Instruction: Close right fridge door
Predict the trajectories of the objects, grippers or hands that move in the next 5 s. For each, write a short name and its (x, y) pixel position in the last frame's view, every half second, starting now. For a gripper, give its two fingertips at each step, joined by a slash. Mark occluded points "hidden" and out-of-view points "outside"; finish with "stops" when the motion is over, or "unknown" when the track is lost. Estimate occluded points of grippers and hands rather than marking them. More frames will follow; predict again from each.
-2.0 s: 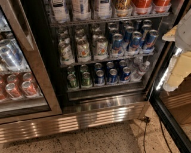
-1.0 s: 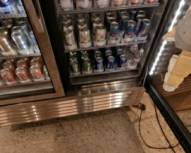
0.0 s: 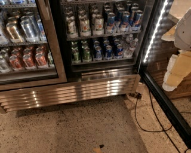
steel-framed glass fridge door: (170, 71) (160, 61) (137, 47) (117, 46) (97, 46) (69, 48) (74, 51) (78, 55) (95, 56) stops
robot gripper with yellow fingers: (162, 38)/(167, 89) (163, 38)/(167, 90) (162, 38)/(167, 89) (162, 38)/(167, 89) (162, 38)/(167, 89) (162, 38)/(167, 89) (162, 38)/(167, 89) (162, 38)/(167, 89) (162, 38)/(167, 89) (164, 34)/(163, 74) (168, 23)/(163, 59)

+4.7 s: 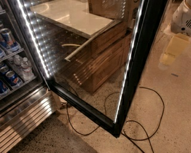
steel-framed glass fridge door: (95, 56) (95, 56) (95, 56) (95, 56) (95, 56) (95, 56) (95, 56) (113, 60) (131, 65) (141, 66) (134, 56)
robot gripper with yellow fingers: (164, 32)/(162, 68) (166, 23)/(162, 60) (163, 25)/(161, 60) (160, 29)/(159, 58) (157, 34)/(156, 56) (155, 39)/(155, 52) (153, 43)/(155, 46) stops

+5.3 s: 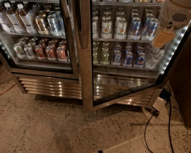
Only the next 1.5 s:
steel-framed glass fridge door: (129, 50) (144, 57) (153, 60) (155, 62)

